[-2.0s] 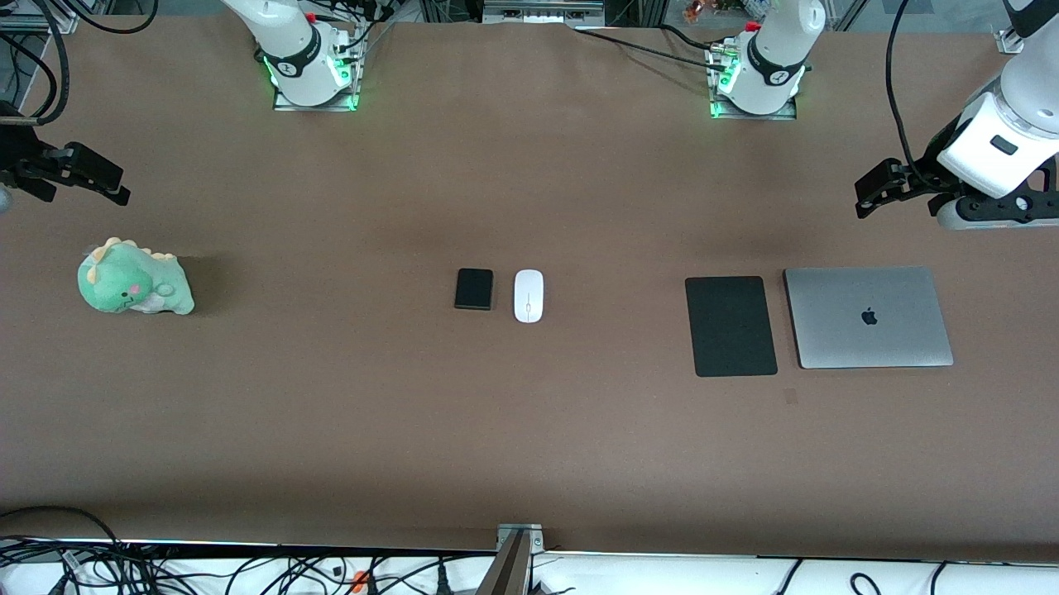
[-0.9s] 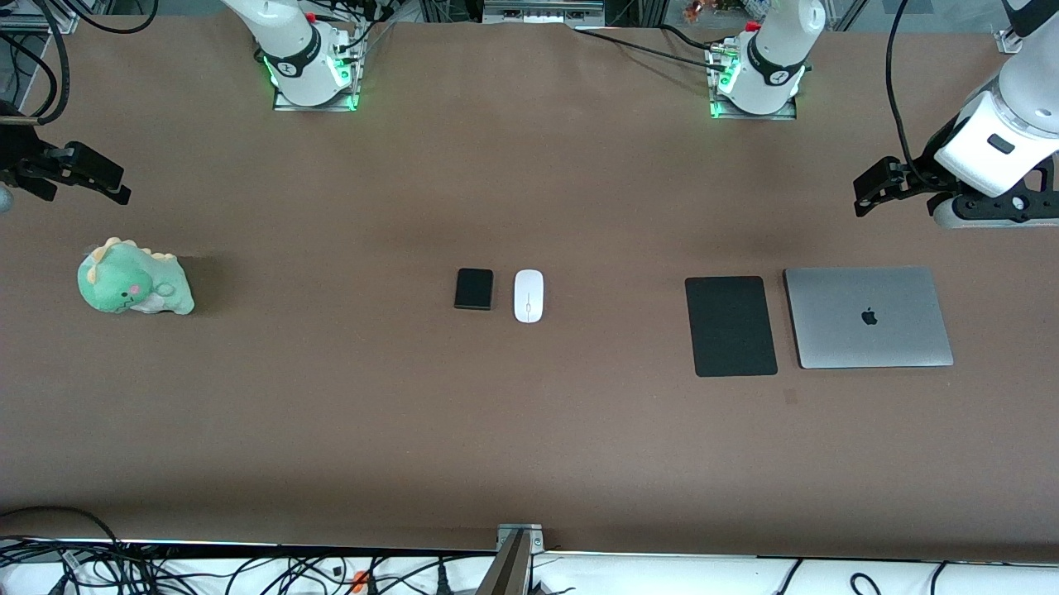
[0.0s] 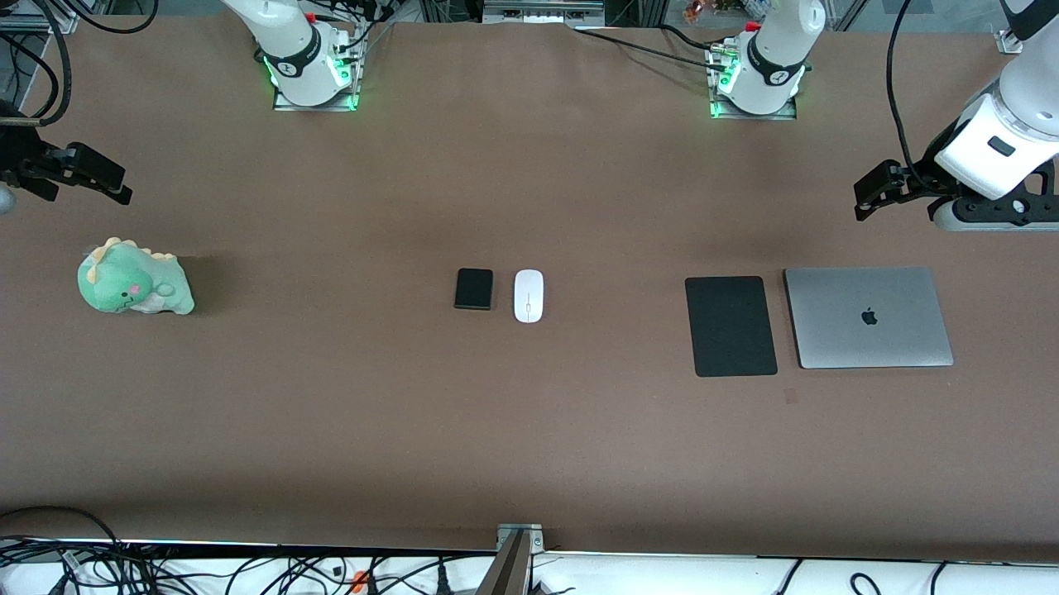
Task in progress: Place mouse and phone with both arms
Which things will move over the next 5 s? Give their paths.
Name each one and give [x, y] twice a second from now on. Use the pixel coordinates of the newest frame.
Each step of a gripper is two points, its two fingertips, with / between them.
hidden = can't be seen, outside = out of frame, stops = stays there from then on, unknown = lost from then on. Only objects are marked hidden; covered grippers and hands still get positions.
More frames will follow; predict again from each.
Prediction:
white computer mouse: [528, 296] [528, 296] [528, 296] [528, 296] [528, 296] [528, 296] [528, 296] [528, 296] [531, 300] [581, 333] [671, 338]
robot's left gripper: [860, 214]/[927, 213] [857, 216]/[923, 216] [829, 223]/[892, 226] [702, 250]/[757, 256] [546, 289]/[592, 288] [511, 293]/[554, 292] [507, 289]/[548, 291] [506, 287]/[548, 290] [517, 291]/[543, 294] [567, 328]/[595, 330] [655, 329]/[684, 331]
robot's right gripper: [59, 195]/[126, 199] [59, 195]/[126, 199] [62, 197]/[129, 200] [67, 199]/[133, 202] [81, 197]/[145, 200] [118, 210]/[177, 212] [159, 236]/[213, 237] [212, 260]/[264, 264] [250, 271]/[301, 278] [270, 278]/[320, 286] [335, 285]/[383, 294]

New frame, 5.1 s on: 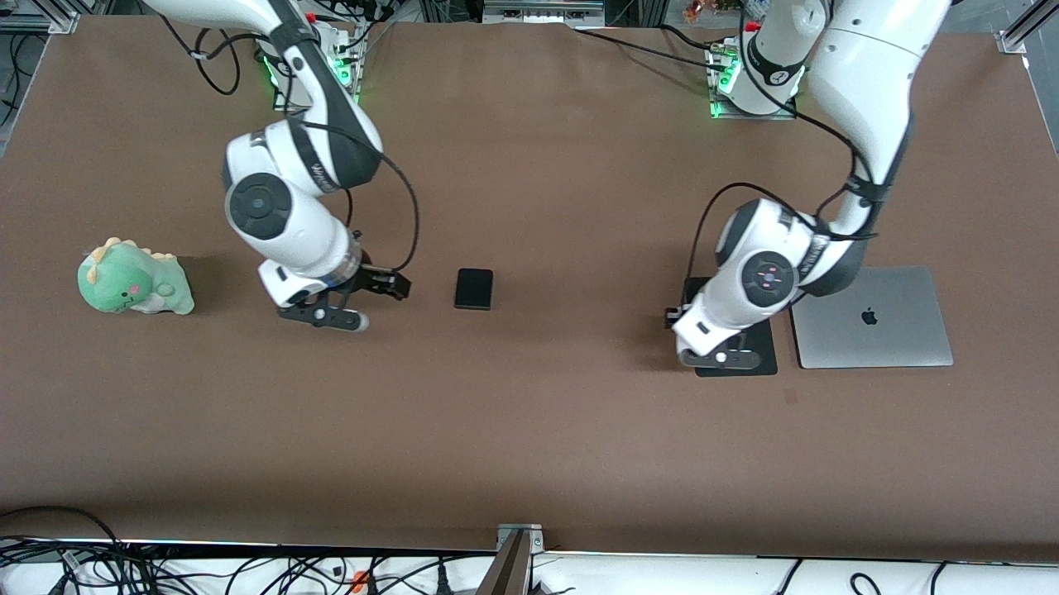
white computer mouse: [690, 337] [731, 319] stops
small black phone: [473, 289] [473, 289] [473, 289] [473, 289] [473, 289] [465, 296] [388, 323] [294, 317] [242, 306] stops
robot's left gripper: [675, 326]/[704, 327] [718, 314]/[746, 314] [730, 324]/[774, 324] [786, 304]/[839, 302] [847, 260]/[911, 260] [871, 234]/[942, 235] [865, 234]/[934, 235] [862, 233]/[931, 235] stops
robot's right gripper: [351, 286]/[399, 295] [417, 286]/[463, 291] [451, 287]/[493, 294] [452, 288]/[492, 295] [456, 289]/[492, 294] [446, 295]/[480, 299] [367, 320]/[405, 320] [266, 315]/[305, 315] [223, 304]/[257, 307] [225, 307]/[259, 311] [216, 303]/[257, 307]

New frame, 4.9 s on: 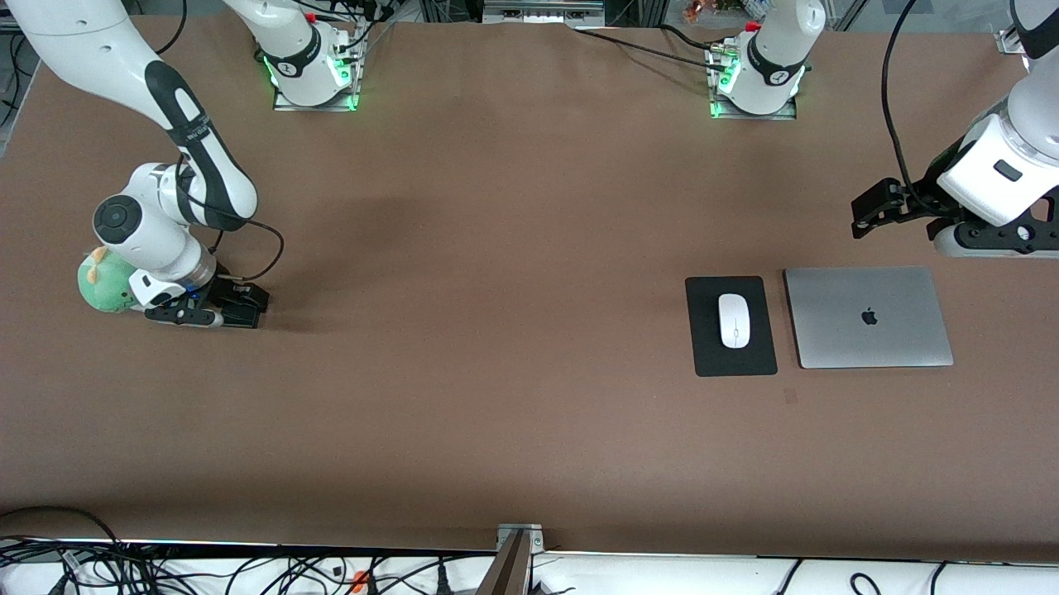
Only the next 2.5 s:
robot's right gripper: [221, 304]/[261, 308] [190, 299]/[235, 303] [132, 262]/[186, 267] [73, 209]/[138, 213] [65, 199]/[131, 203] [68, 192]/[133, 196]

